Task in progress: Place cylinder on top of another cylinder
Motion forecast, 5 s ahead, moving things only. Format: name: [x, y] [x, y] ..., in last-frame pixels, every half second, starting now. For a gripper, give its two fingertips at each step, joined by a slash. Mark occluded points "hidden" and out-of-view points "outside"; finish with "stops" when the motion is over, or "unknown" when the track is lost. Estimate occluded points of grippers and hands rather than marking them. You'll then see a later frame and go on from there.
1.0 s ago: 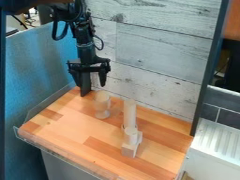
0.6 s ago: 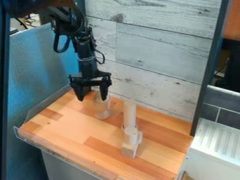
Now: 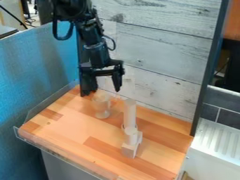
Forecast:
tall wooden cylinder: [130, 116] [130, 116] [130, 116] [130, 116] [128, 116] [126, 112] [124, 102] [123, 107] [124, 107] [127, 110] [130, 112]
black robot gripper: [94, 91]/[117, 92] [103, 91]/[126, 93] [109, 95]/[133, 98] [112, 103]/[136, 106] [117, 112]/[134, 115] [115, 110]/[131, 111] [111, 100]/[128, 101] [110, 104]/[127, 107] [112, 104]/[128, 109] [115, 107]/[132, 111] [118, 109]/[135, 114]

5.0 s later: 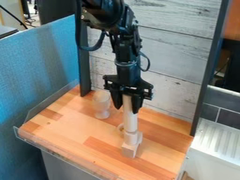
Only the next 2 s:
black robot gripper: [118, 109]/[135, 114] [119, 111]/[136, 115] [120, 112]/[137, 117] [116, 112]/[140, 119] [113, 105]/[139, 109]

